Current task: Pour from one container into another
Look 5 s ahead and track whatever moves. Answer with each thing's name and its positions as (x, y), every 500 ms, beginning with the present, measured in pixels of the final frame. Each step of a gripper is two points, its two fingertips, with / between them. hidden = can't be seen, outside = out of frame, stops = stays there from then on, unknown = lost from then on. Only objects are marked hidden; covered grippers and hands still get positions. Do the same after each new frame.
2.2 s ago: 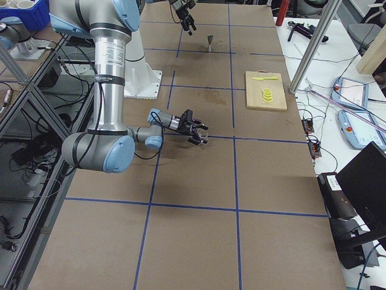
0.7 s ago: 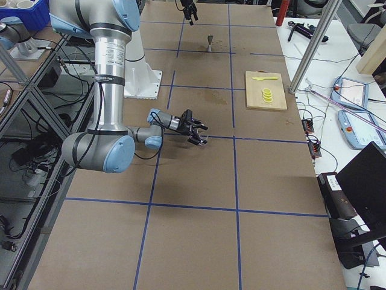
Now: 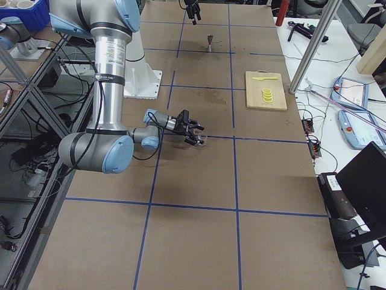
robot's left gripper: (198, 22)/(193, 27) (198, 21)/(193, 26) (202, 17)/(197, 22) (212, 8)/(207, 15) (222, 1)/(216, 9) outside outside outside outside stops
robot's right gripper: (204, 130)/(204, 143) (196, 130)/(197, 142) (186, 125)/(187, 138) (180, 120)/(181, 134) (188, 123)/(189, 138) (200, 124)/(204, 140) (216, 118)/(223, 133) (223, 130)/(230, 148) (224, 156)/(231, 175) (225, 172)/(229, 192) (224, 174)/(225, 195)

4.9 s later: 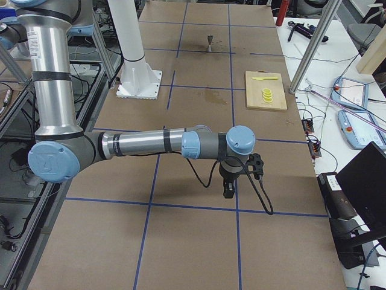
robot's right gripper: (224, 173)/(226, 194) (223, 177)/(224, 199) (227, 184)/(228, 206) stops

